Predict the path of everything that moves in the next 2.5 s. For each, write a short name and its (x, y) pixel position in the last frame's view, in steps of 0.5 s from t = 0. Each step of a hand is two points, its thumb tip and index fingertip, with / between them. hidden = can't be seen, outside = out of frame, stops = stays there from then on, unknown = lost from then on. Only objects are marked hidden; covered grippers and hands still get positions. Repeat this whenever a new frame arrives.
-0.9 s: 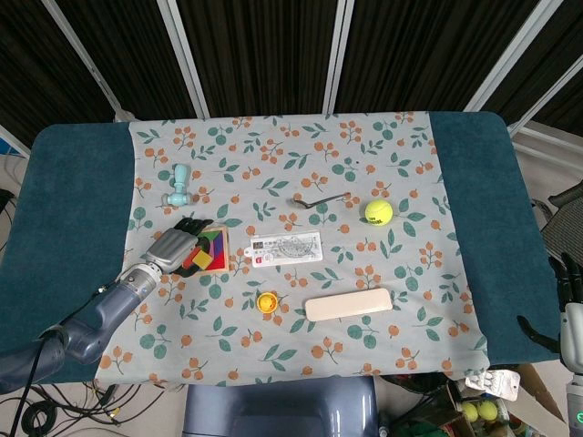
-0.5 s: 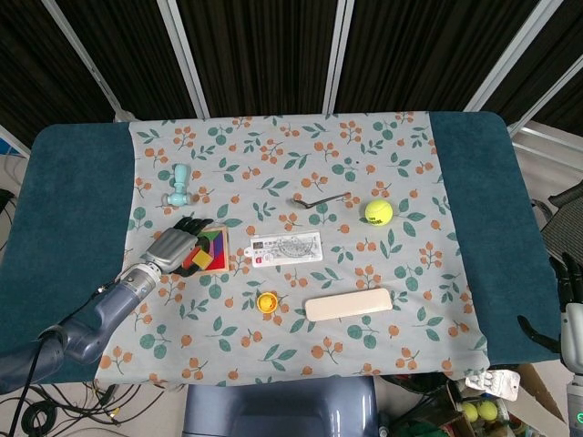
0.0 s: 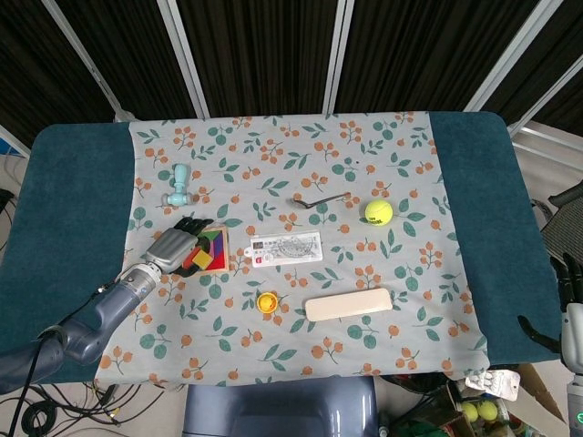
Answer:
left robot hand: (198, 267)/(206, 250) (199, 267)/(207, 251) (199, 267)/(208, 251) (196, 266)/(206, 246) (177, 256)/(190, 218) (166, 250)/(181, 202)

